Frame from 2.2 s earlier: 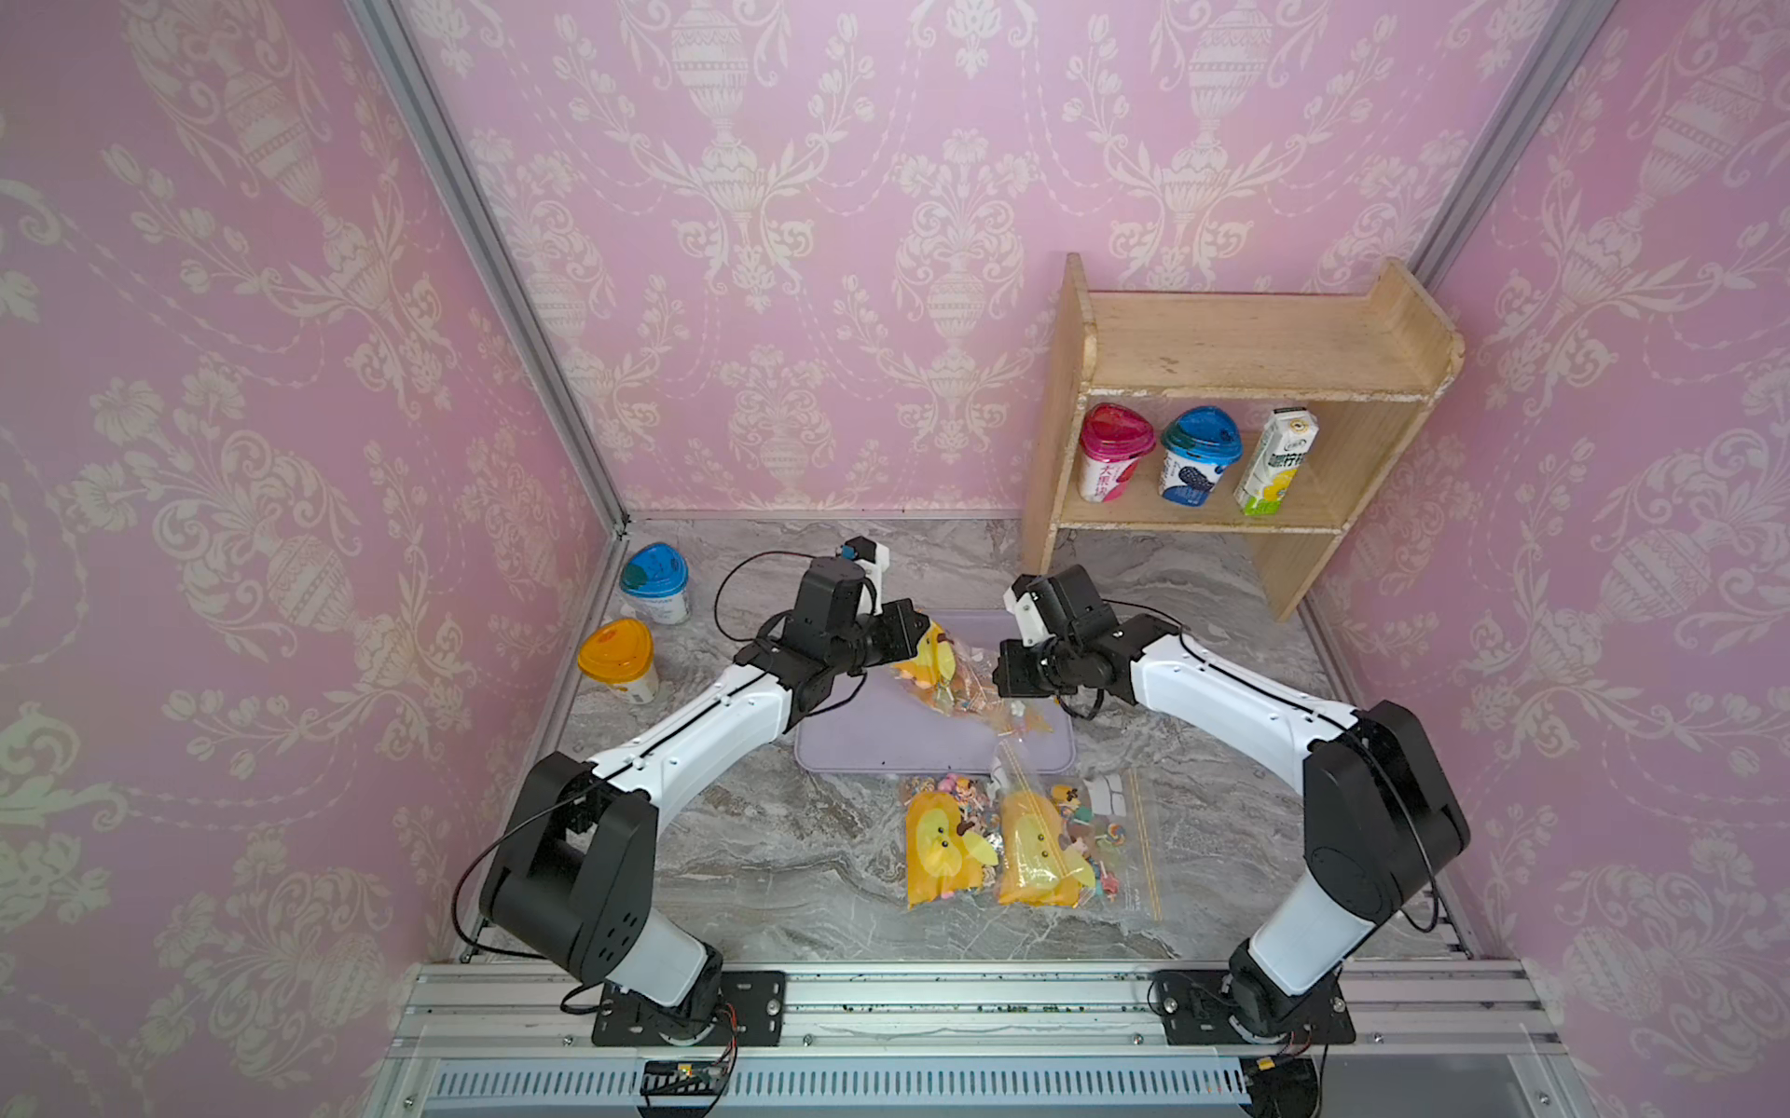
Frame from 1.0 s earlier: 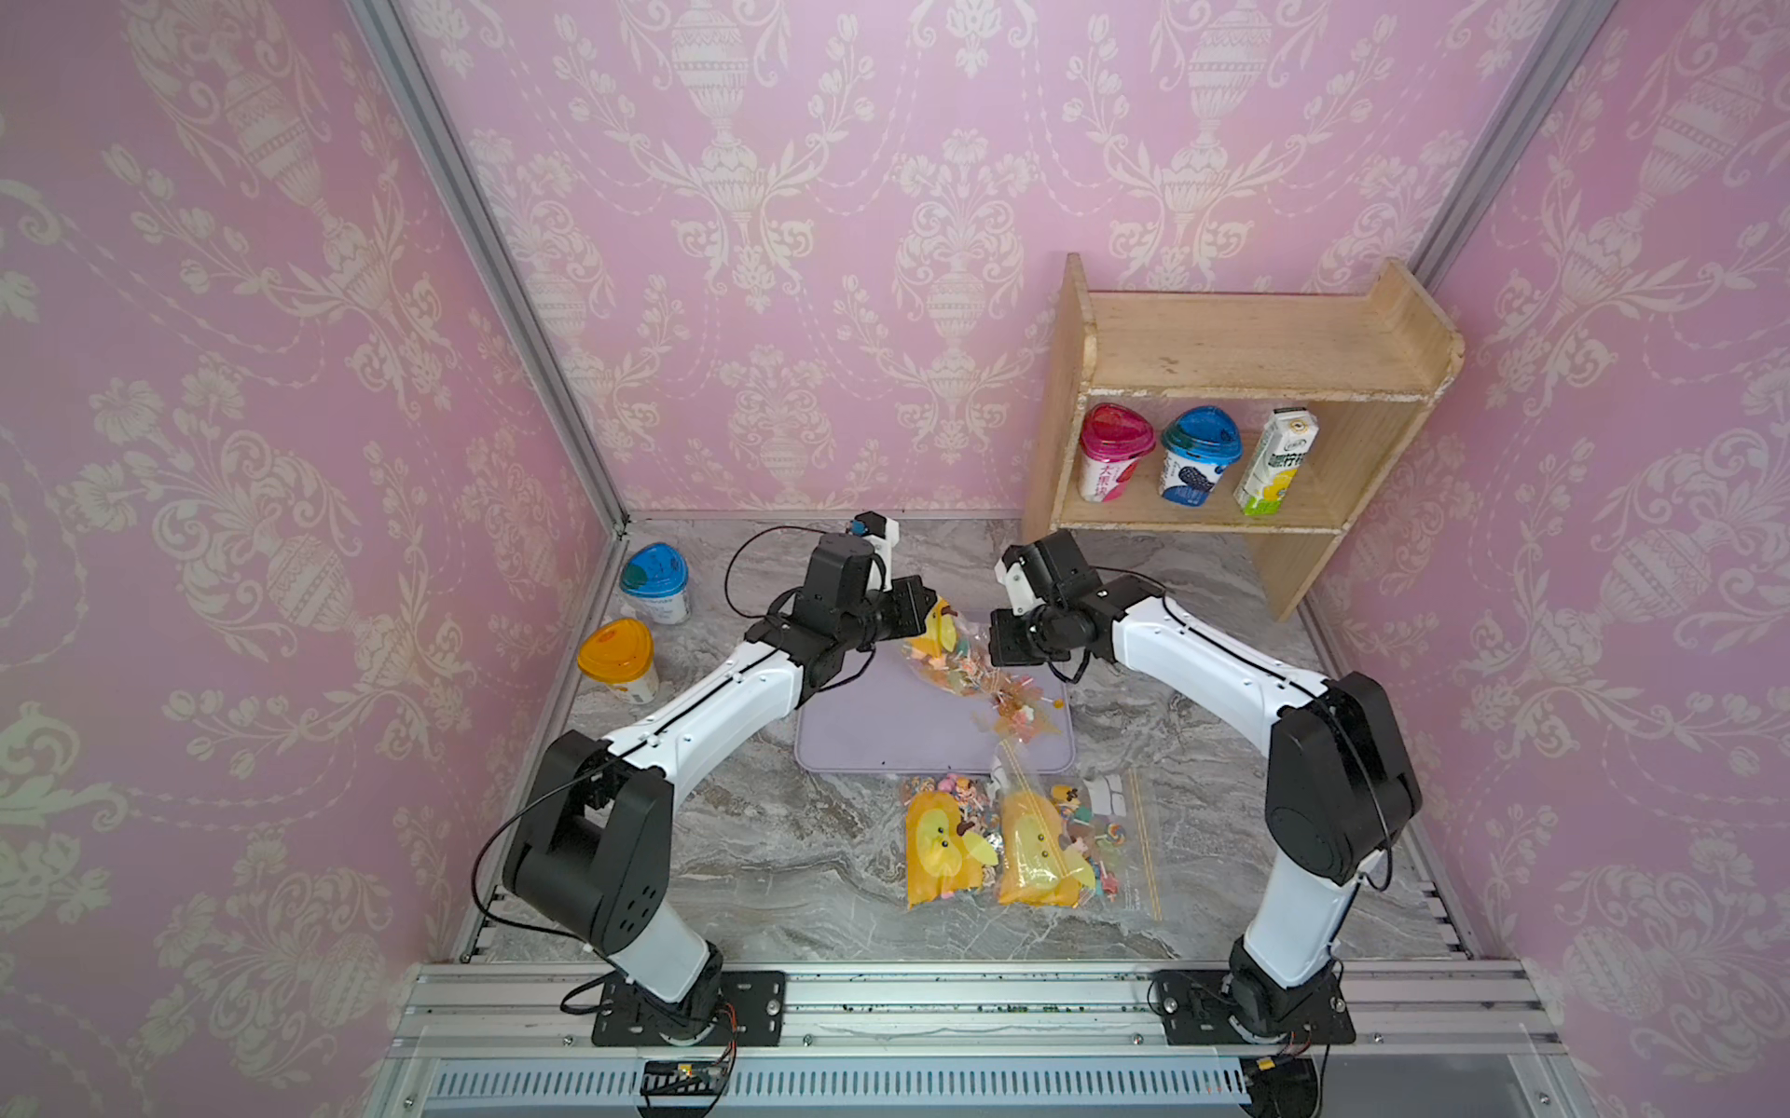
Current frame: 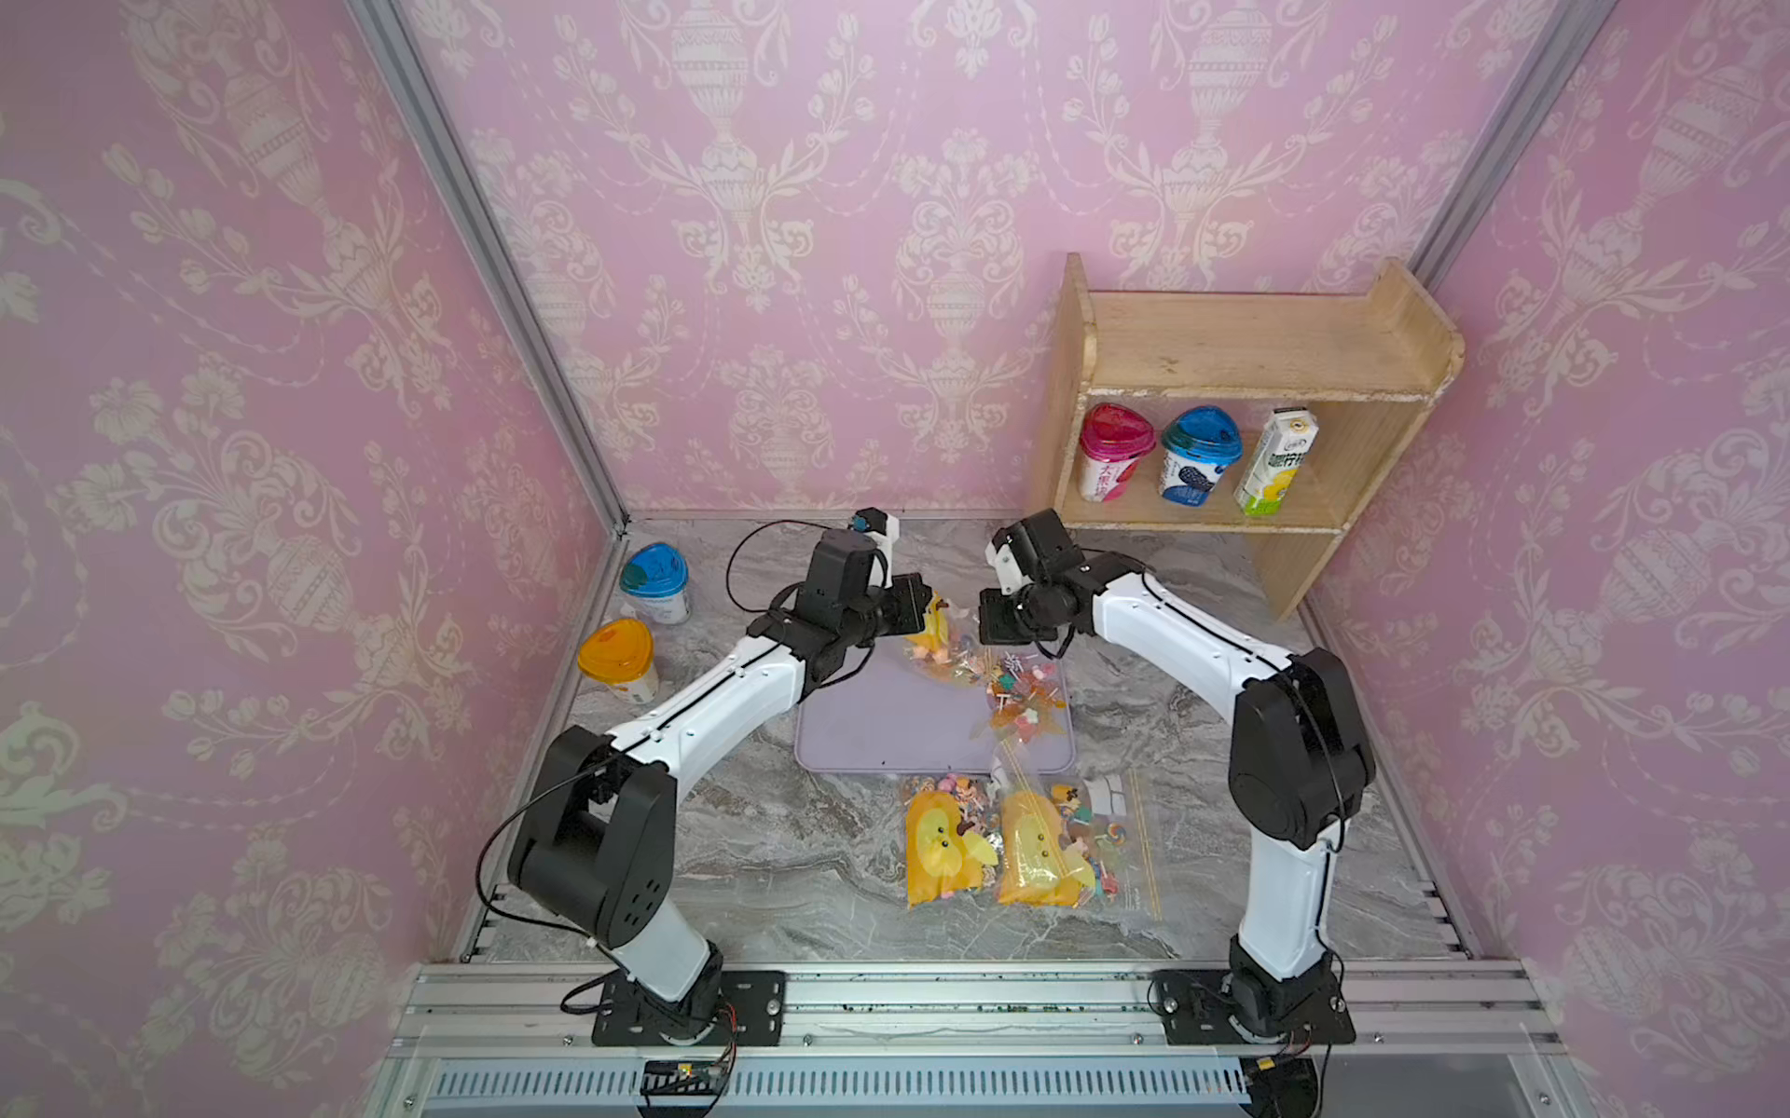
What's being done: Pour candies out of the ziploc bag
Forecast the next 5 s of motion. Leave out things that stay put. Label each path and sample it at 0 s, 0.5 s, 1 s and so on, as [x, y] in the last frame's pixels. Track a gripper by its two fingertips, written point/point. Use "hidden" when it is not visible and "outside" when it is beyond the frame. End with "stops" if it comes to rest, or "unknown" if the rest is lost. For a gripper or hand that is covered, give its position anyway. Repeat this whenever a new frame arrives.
ziploc bag with yellow print: [965, 654] [953, 646] [939, 639] [921, 637] [899, 637] [878, 637] [862, 637] [849, 639] [849, 651] [853, 663] [863, 673]
colorful candies: [996, 685] [993, 680] [988, 676] [981, 676] [976, 676] [976, 676] [968, 676] stops
robot's left gripper: [928, 592]/[929, 592] [909, 584]/[910, 584] [892, 588]/[893, 588] [878, 588]/[878, 588] [848, 584]/[848, 584] [828, 593]/[829, 593] [810, 601]/[811, 600] [791, 605]/[792, 604] [786, 613]/[787, 613] [784, 636]/[785, 636] [802, 658]/[802, 657]
robot's right gripper: [981, 629]/[982, 629] [968, 623]/[969, 624] [962, 623]/[963, 623] [938, 622]/[939, 622] [920, 616]/[920, 616] [902, 613]/[903, 613] [881, 619]/[882, 619] [863, 622]/[864, 621] [854, 634]/[855, 633] [866, 657]/[867, 656] [893, 671]/[895, 671]

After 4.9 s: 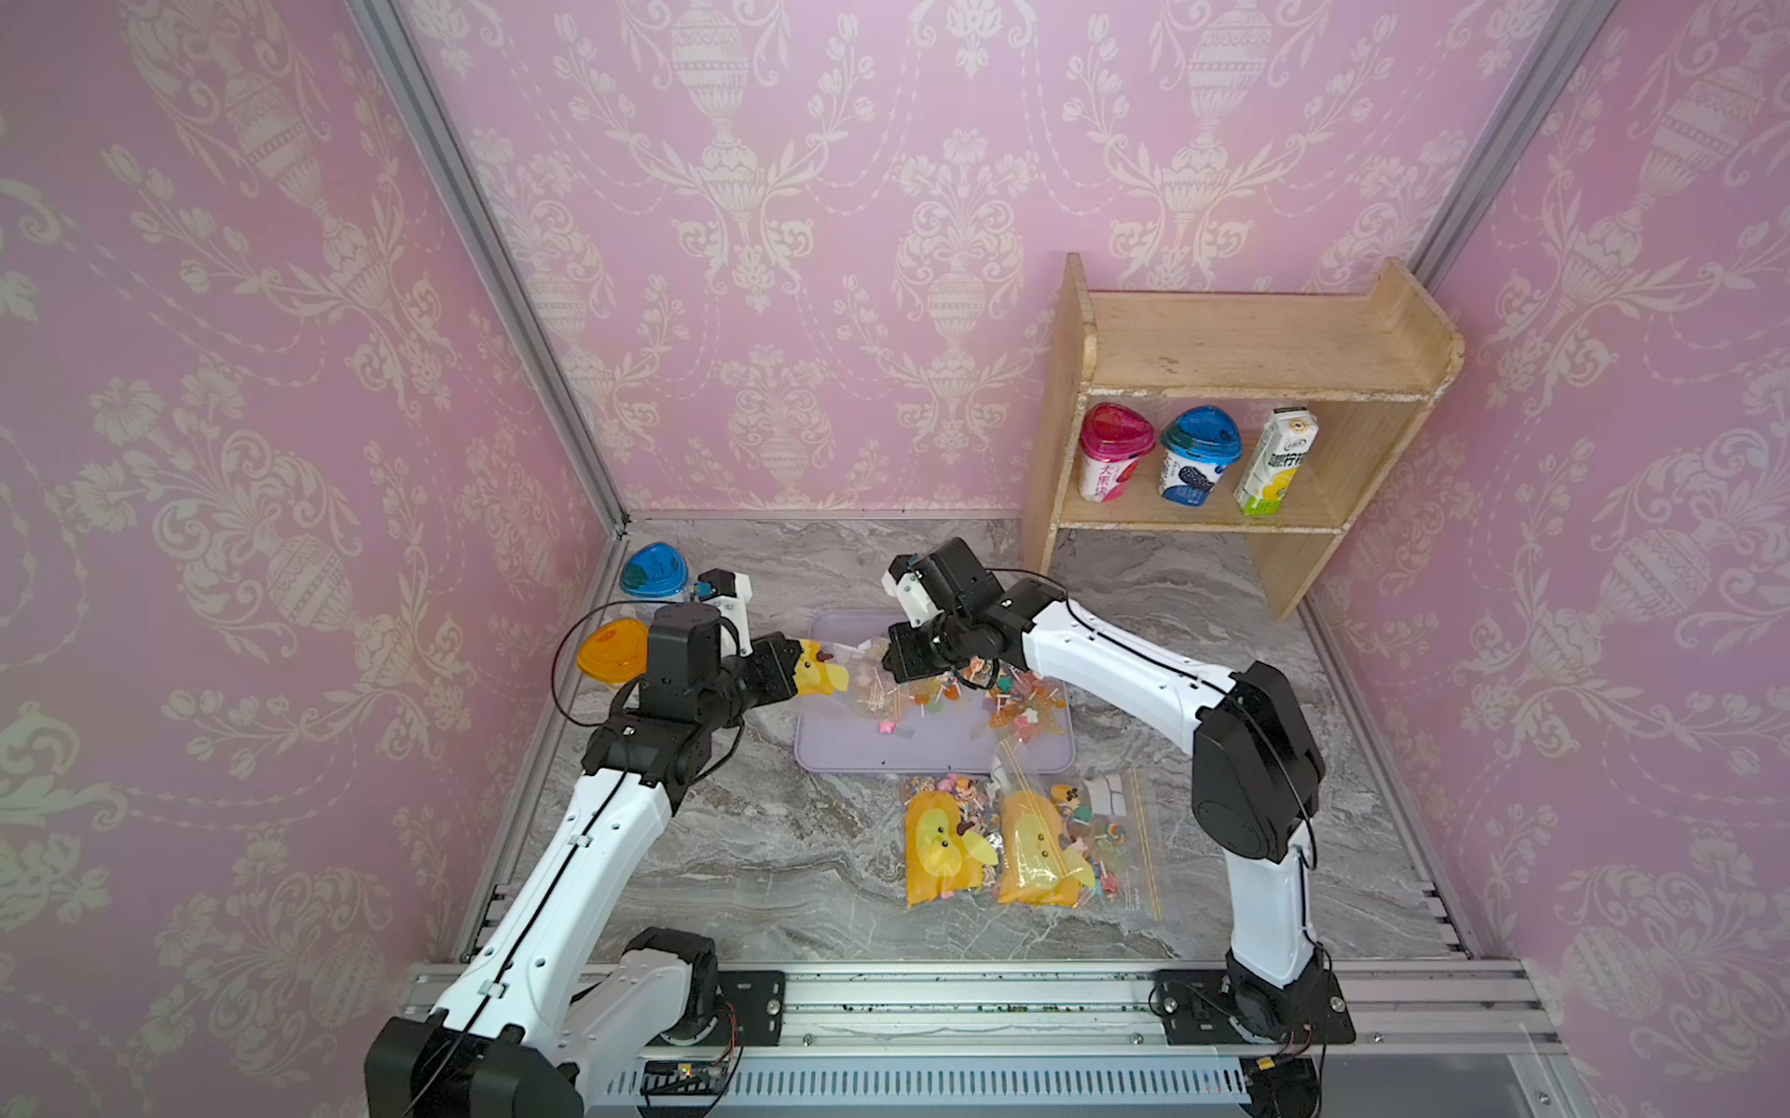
ziploc bag with yellow print: [856, 674] [892, 672] [912, 674] [915, 682] [903, 671] [899, 671] [889, 666] [889, 661] stops
robot's left gripper: [796, 647]/[797, 647] [811, 662]/[824, 659] [807, 670]/[848, 659] [833, 665]/[870, 655] [874, 645]/[875, 645] [863, 659]/[864, 659] [849, 658]/[850, 658] [852, 641]/[853, 641] stops
robot's right gripper: [888, 662]/[889, 662] [932, 685]/[933, 685] [942, 686]/[943, 685] [938, 685]/[939, 685] [925, 669]/[926, 669] [927, 665]/[928, 665] [922, 667]/[926, 667] [942, 671]/[963, 669] [972, 667]/[997, 664] [962, 662]/[988, 659] [913, 673]/[935, 673]

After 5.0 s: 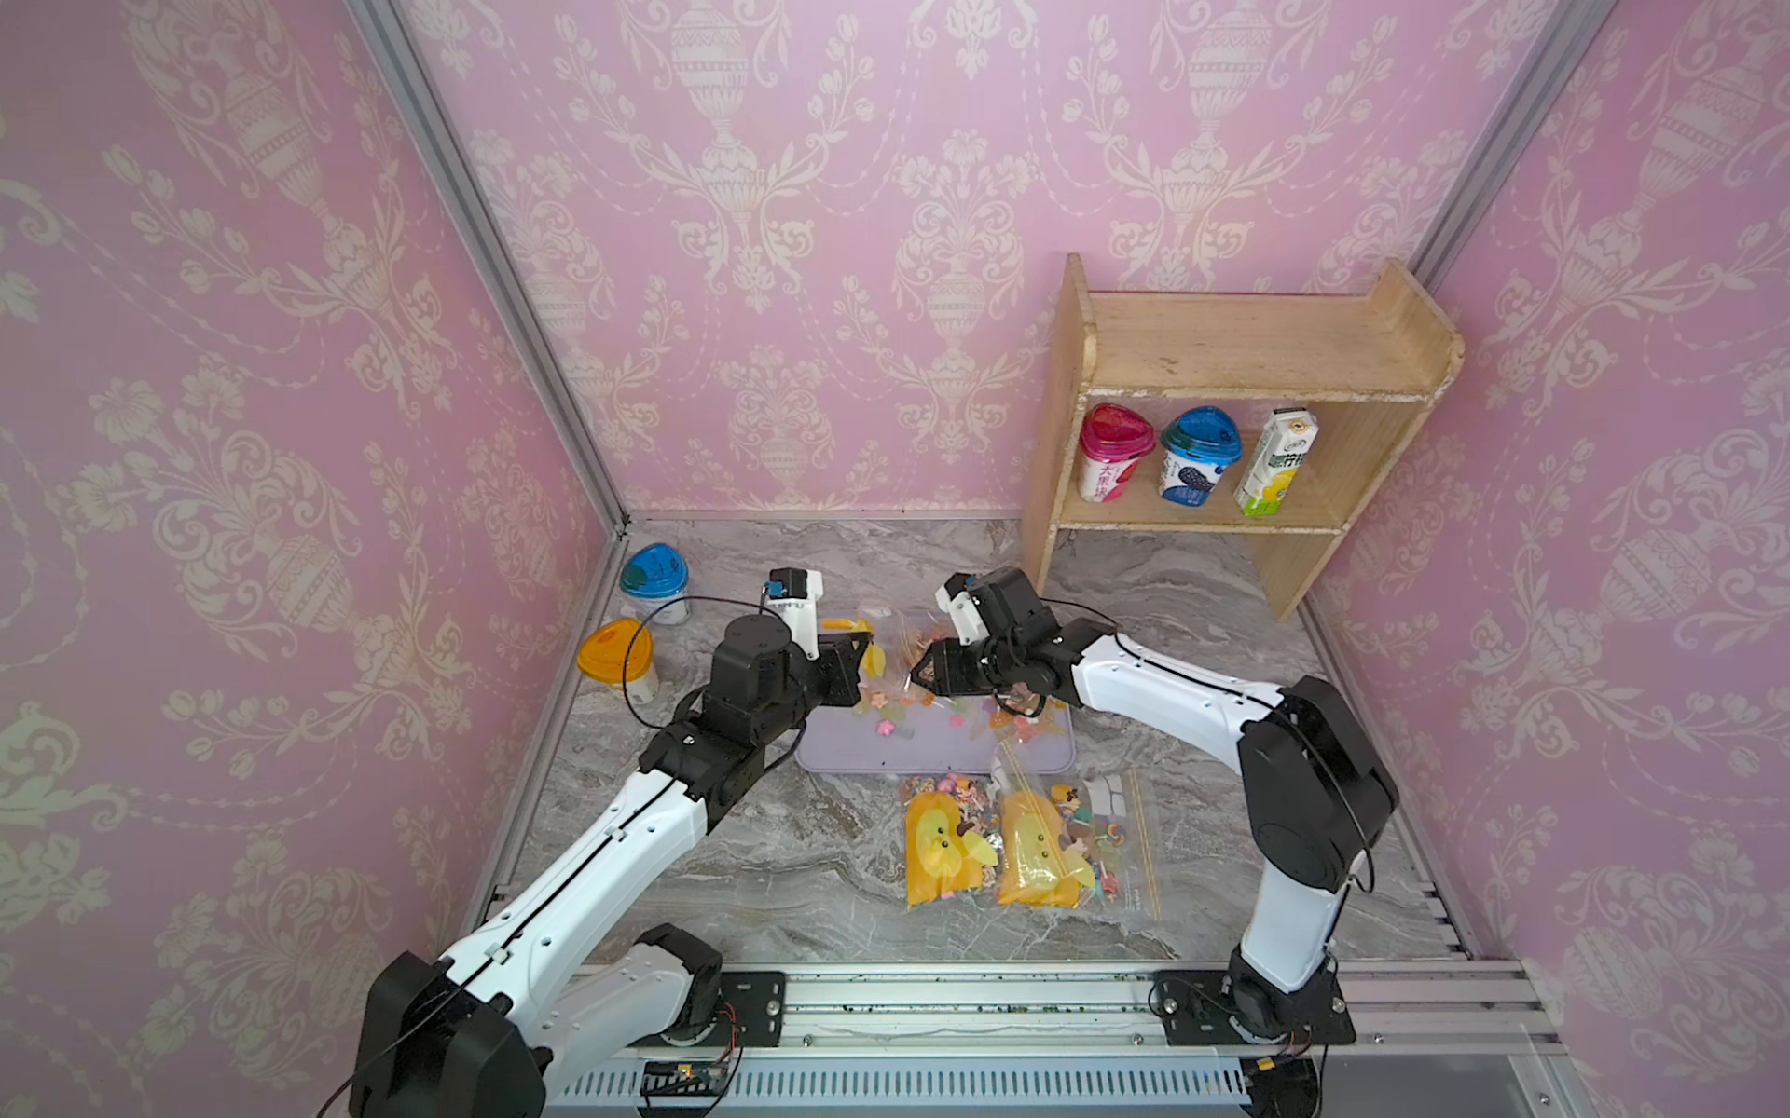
ziploc bag with yellow print: [884, 651] [837, 608] [798, 573] [774, 553] [755, 574] [752, 601] [756, 612] [758, 625] stops
robot's left gripper: [864, 637]/[865, 637] [804, 606]/[805, 606] [776, 560]/[776, 560] [763, 537]/[763, 536] [743, 562]/[744, 561] [721, 614]/[725, 612] [683, 638]/[723, 609] [675, 634]/[728, 600] [715, 637]/[773, 611] [814, 671]/[875, 666] [874, 752]/[930, 755]
robot's right gripper: [913, 673]/[935, 673] [938, 663]/[962, 662] [1005, 638]/[1046, 633] [1039, 663]/[1098, 655] [1048, 683]/[1108, 676] [1044, 687]/[1104, 680] [1039, 685]/[1098, 680] [1035, 688]/[1097, 683] [1046, 697]/[1111, 695] [1113, 705]/[1183, 725] [1111, 742]/[1178, 767]

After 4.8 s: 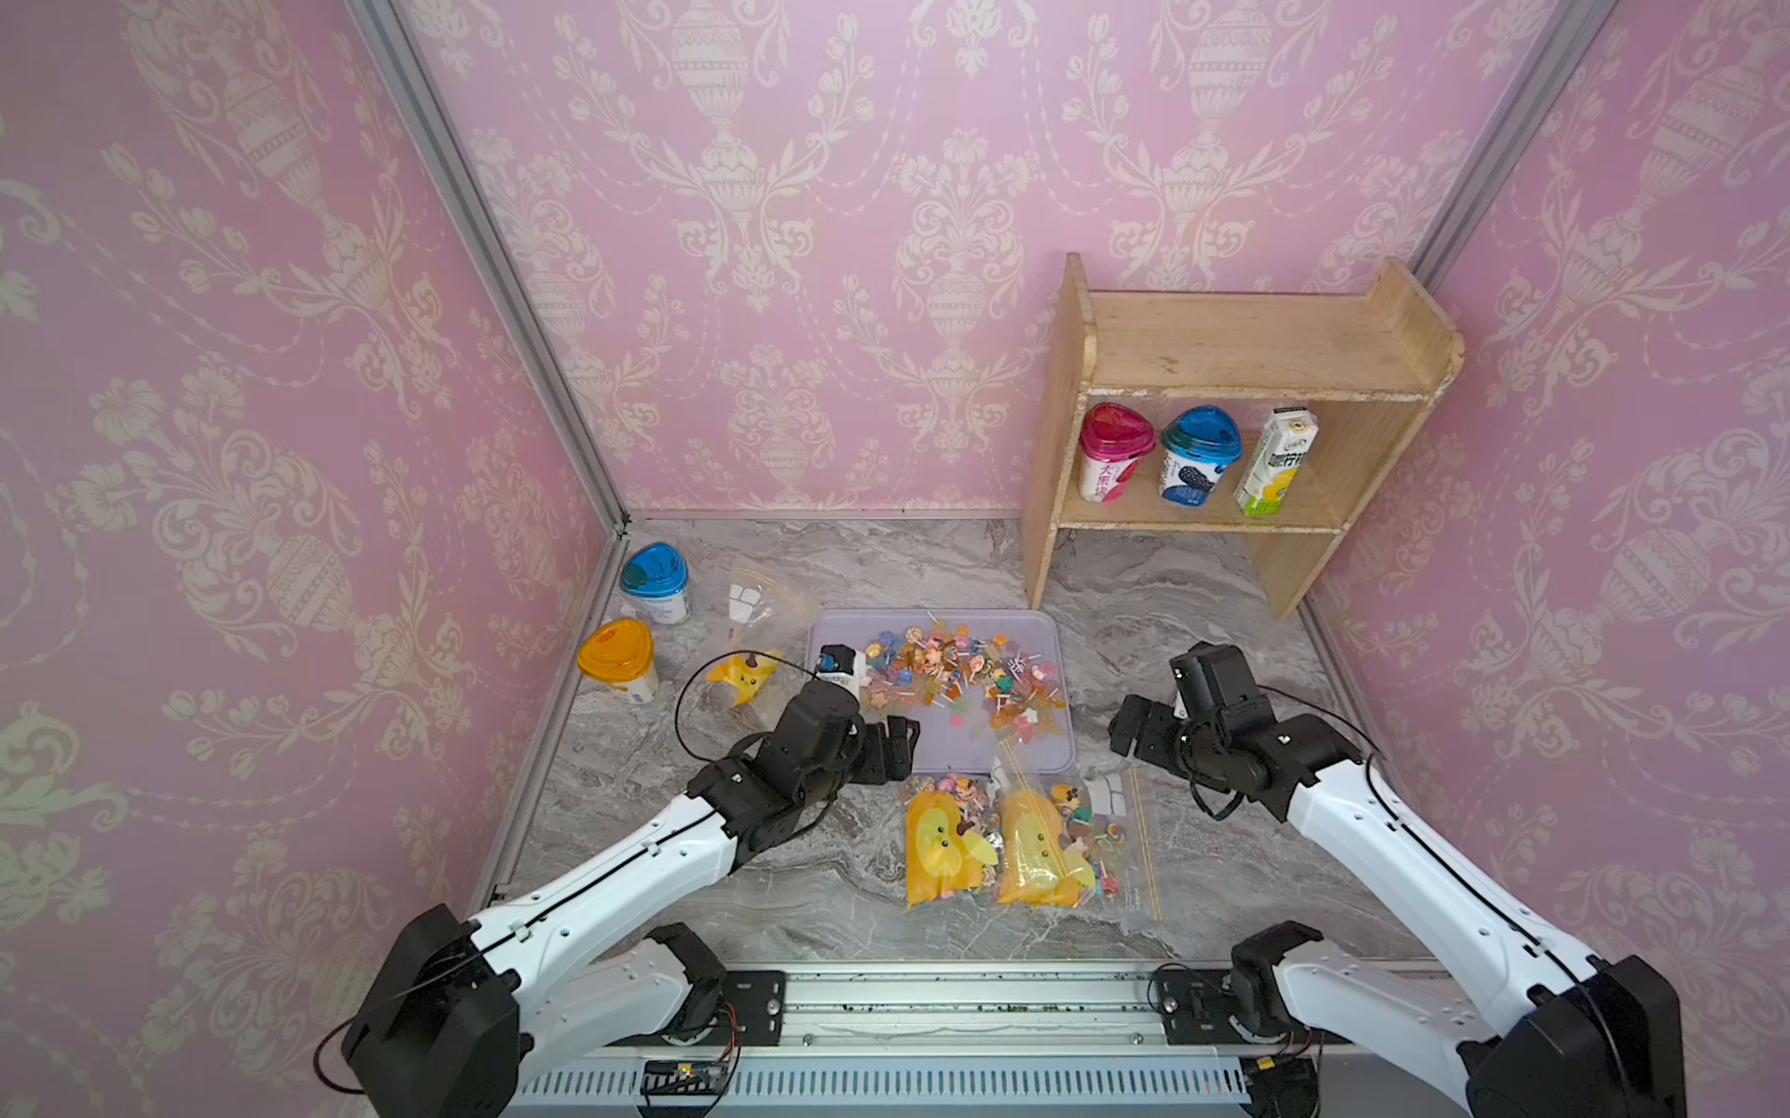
robot's left gripper: [859, 727]/[917, 729] [885, 770]/[939, 773] [895, 785]/[944, 789] [907, 781]/[949, 785] [920, 783]/[958, 788] [955, 772]/[989, 777] [1005, 772]/[1034, 778] [1018, 783]/[1034, 786] stops
robot's right gripper: [1113, 726]/[1180, 752] [1112, 767]/[1178, 793] [1075, 786]/[1121, 800] [1047, 806]/[1069, 809] [1031, 809]/[1032, 809] [1033, 797]/[1034, 797] [1027, 810]/[1028, 810] stops

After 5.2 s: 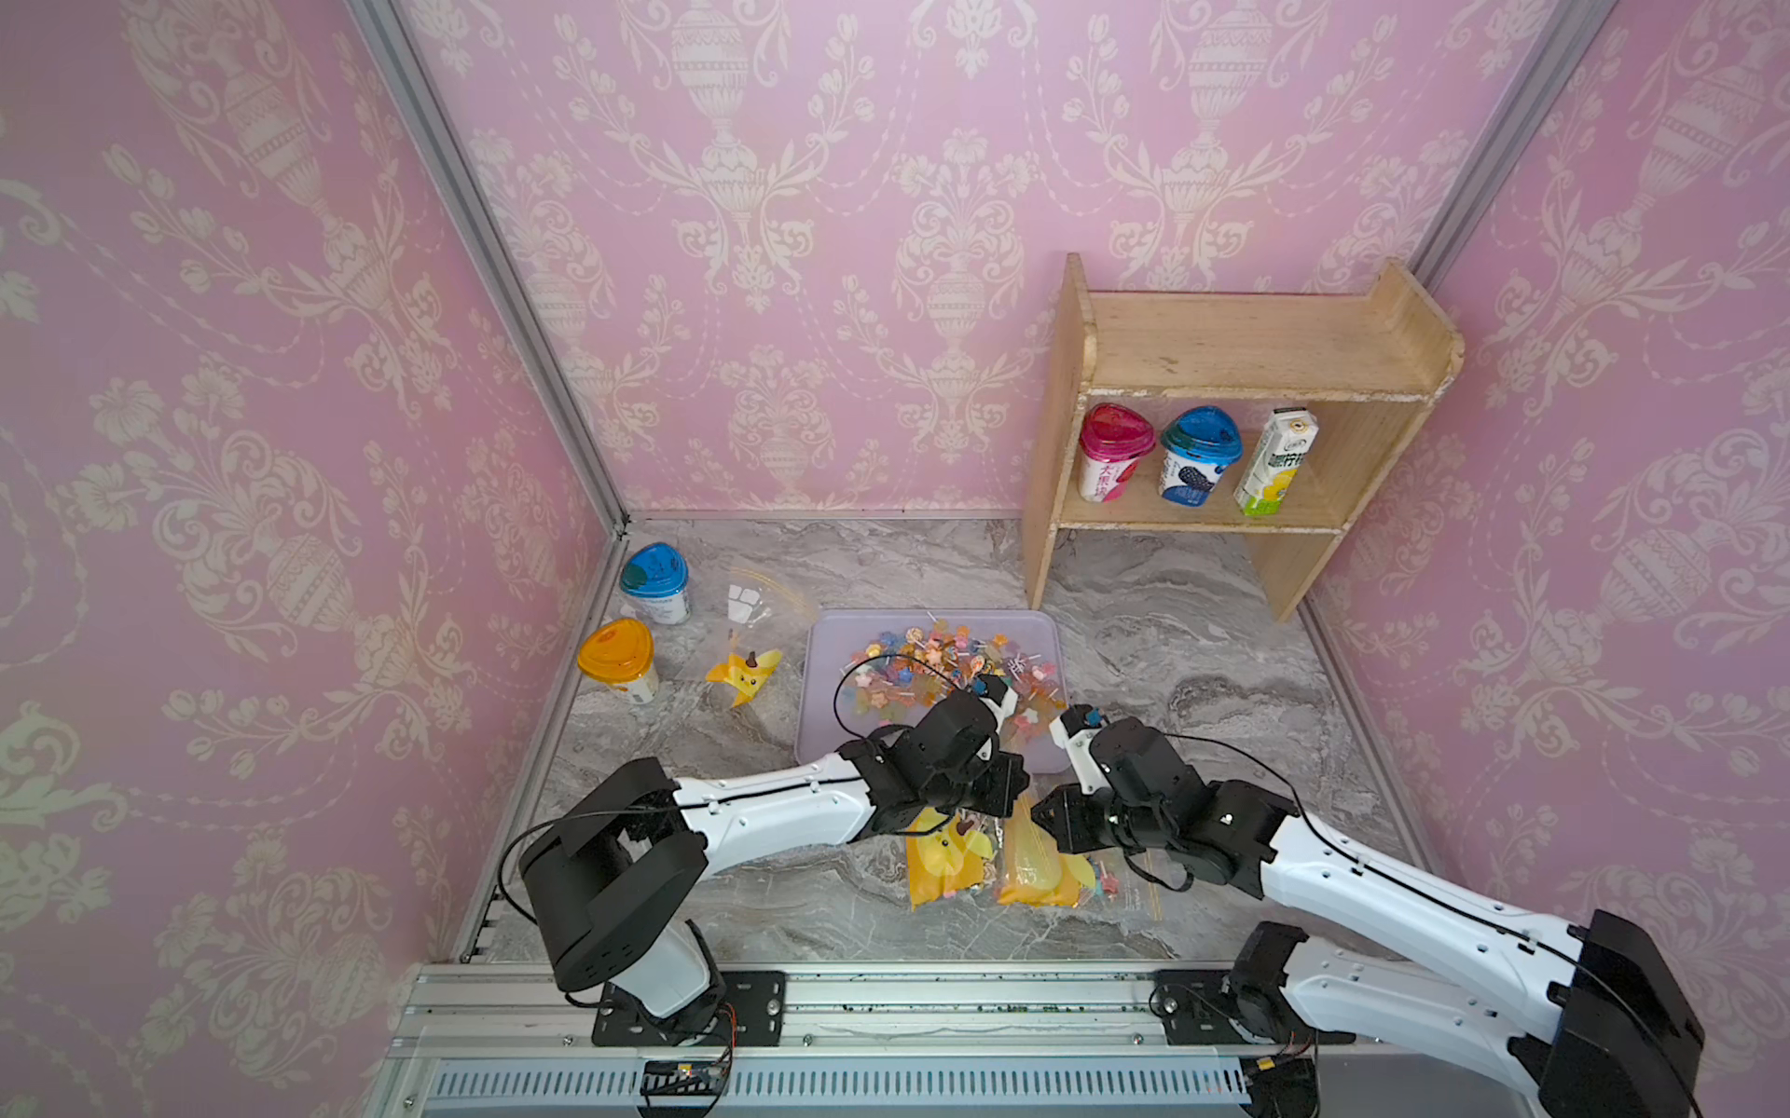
robot's right gripper: [1031, 814]/[1038, 813] [1046, 805]/[1059, 803] [1057, 805]/[1073, 806] [1033, 808]/[1048, 808] [1036, 807]/[1051, 807] [1037, 809]/[1052, 810] [1037, 809]/[1052, 810] [1039, 809]/[1055, 810] [1031, 806]/[1052, 806] [1019, 802]/[1039, 802] [1020, 801]/[1026, 801]

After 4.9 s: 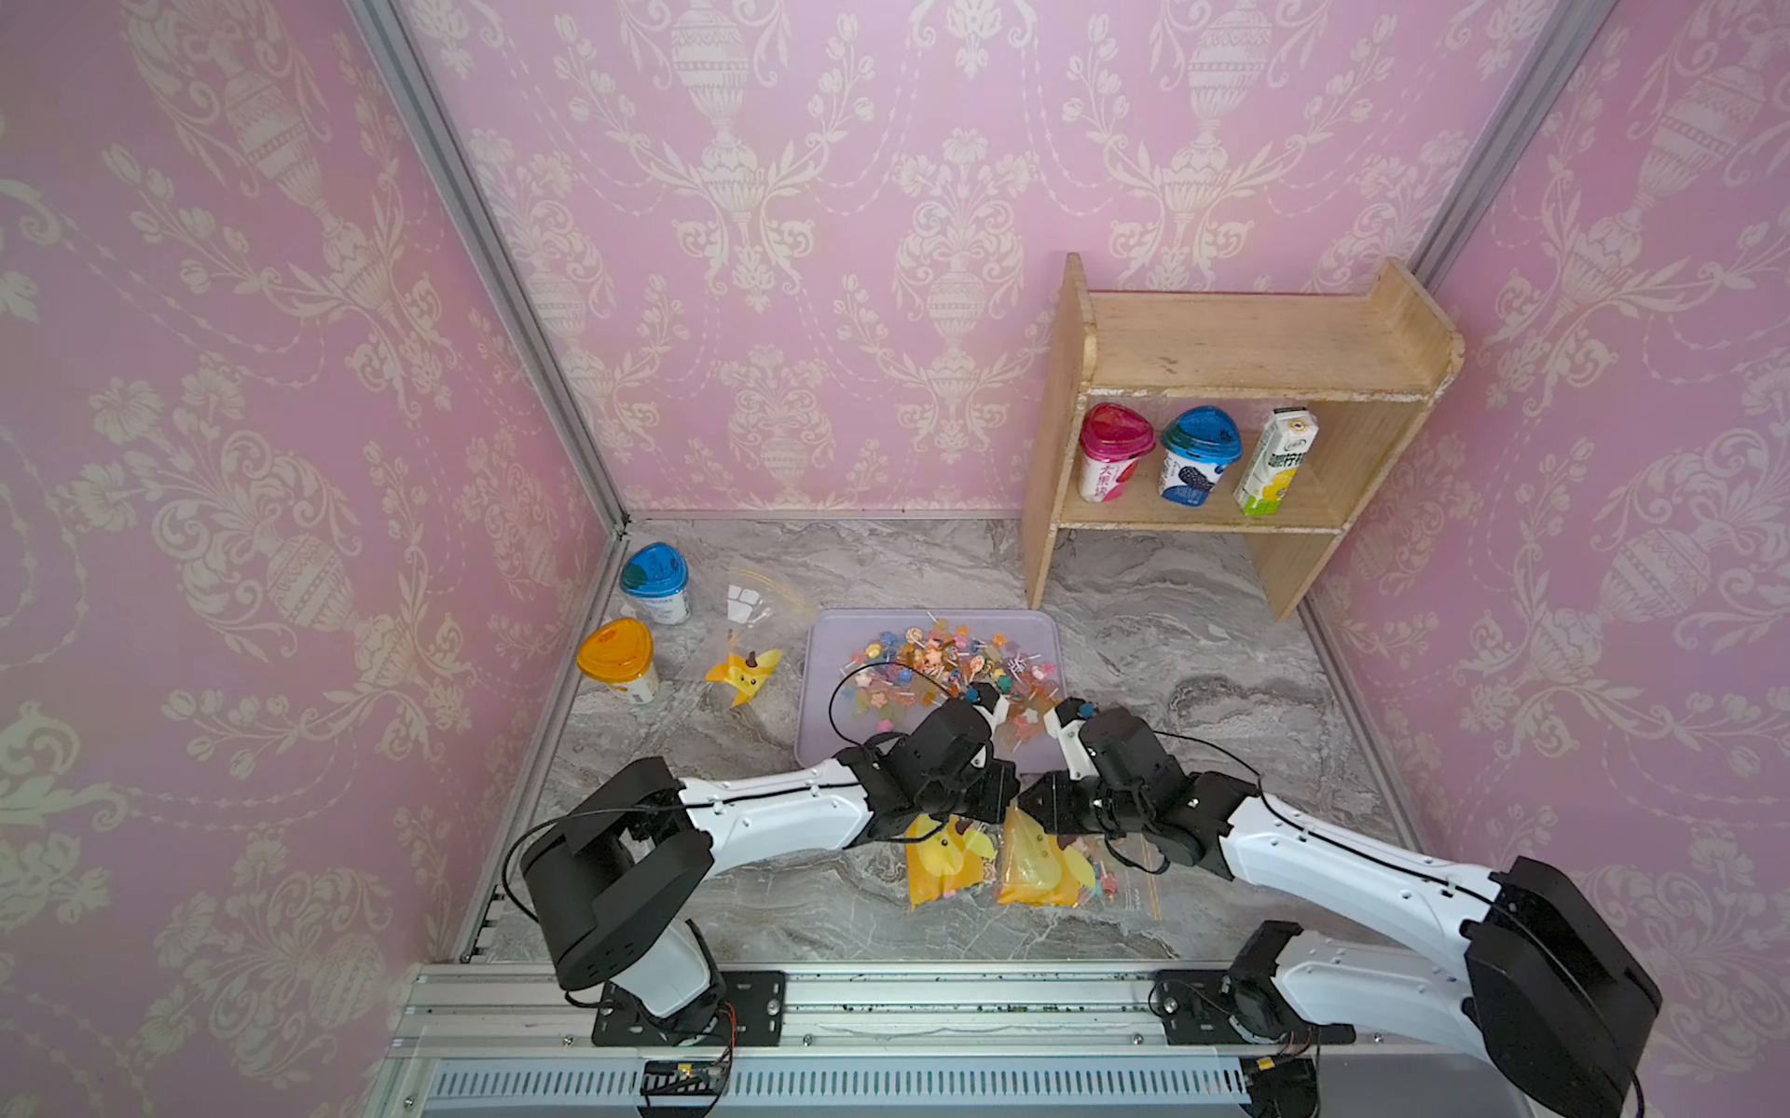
robot's left gripper: [1017, 788]/[1018, 788] [1012, 787]/[1013, 787] [1012, 785]/[1013, 786] [997, 784]/[998, 785] [993, 757]/[994, 757] [985, 753]/[986, 753] [985, 741]/[986, 742] [951, 743]/[981, 757] [892, 786]/[942, 792] [898, 816]/[944, 815] [924, 827]/[947, 823]
robot's right gripper: [1019, 801]/[1027, 801] [1025, 798]/[1026, 798] [1032, 794]/[1033, 794] [1048, 796]/[1049, 796] [1053, 788]/[1054, 788] [1064, 791]/[1065, 791] [1073, 796]/[1074, 796] [1077, 797]/[1102, 793] [1041, 788]/[1071, 782] [1023, 791]/[1037, 789] [1032, 787]/[1034, 787]

